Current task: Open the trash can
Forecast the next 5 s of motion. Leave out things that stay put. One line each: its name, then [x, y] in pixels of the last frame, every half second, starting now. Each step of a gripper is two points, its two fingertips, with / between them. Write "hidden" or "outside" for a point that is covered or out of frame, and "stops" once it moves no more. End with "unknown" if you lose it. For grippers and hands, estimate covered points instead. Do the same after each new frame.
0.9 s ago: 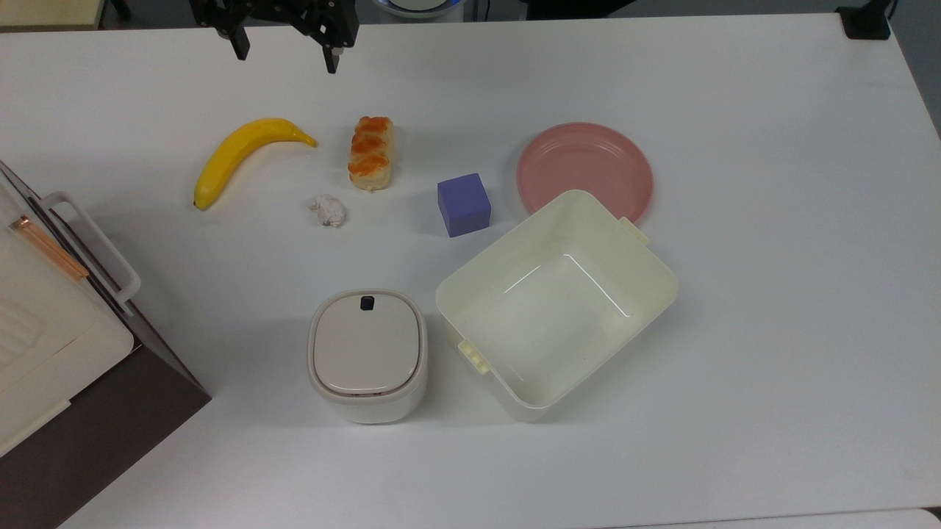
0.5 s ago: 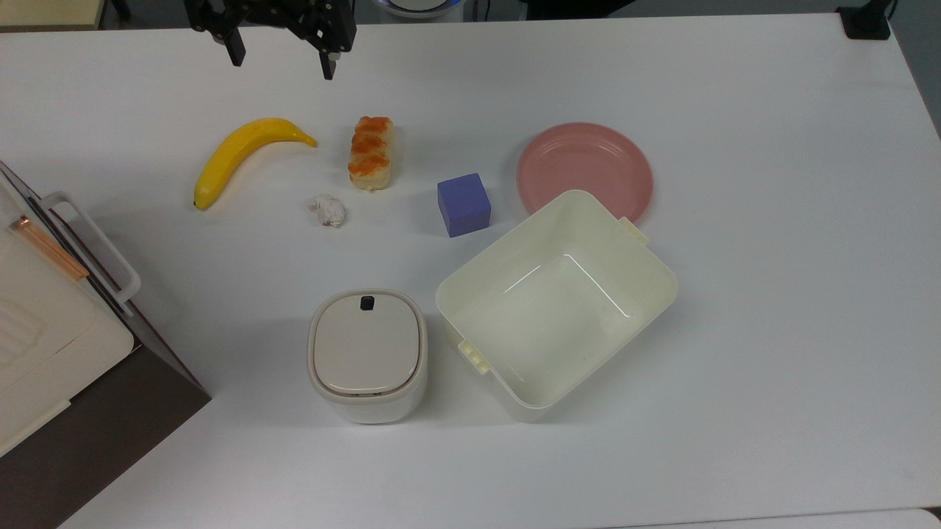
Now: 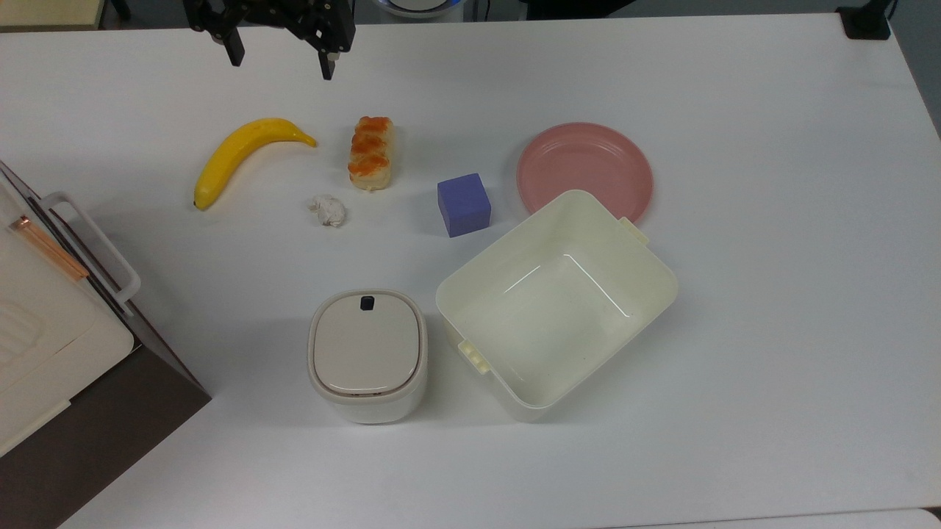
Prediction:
gripper: [245, 63]/[327, 75] [245, 63]/[327, 75] [245, 63]/[327, 75] [246, 64]/[328, 76] [248, 66]/[329, 78] [248, 67]/[330, 78] [265, 97]/[322, 104] [316, 184]/[317, 184] [304, 265]/[304, 266] [325, 287]/[326, 287] [346, 300]/[347, 301]

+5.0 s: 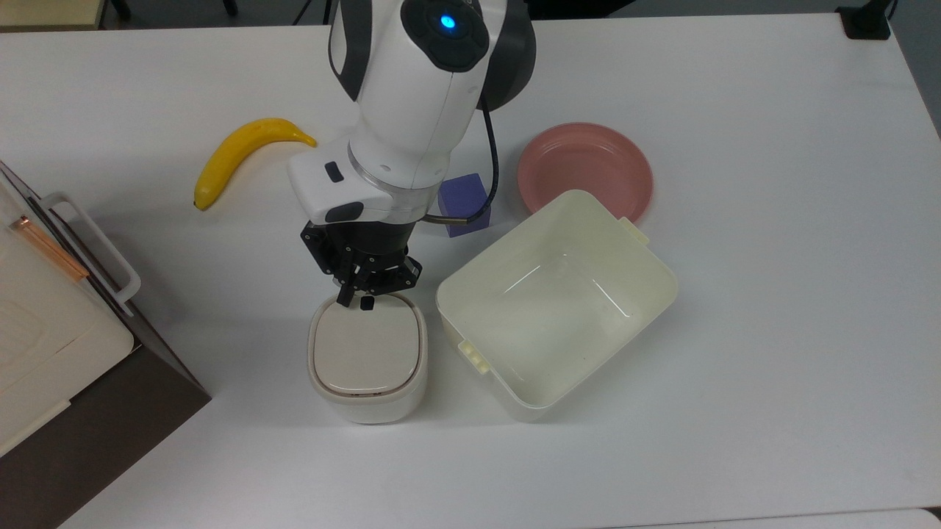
gripper: [344, 300]/[345, 300] [348, 301]/[348, 301] [357, 304]/[358, 304] [358, 304]/[359, 305] [333, 304]/[334, 304] [302, 301]/[303, 301] [298, 264]/[299, 264] [288, 135]/[289, 135] [254, 84]/[261, 83] [212, 78]/[285, 75] [230, 67]/[317, 68]

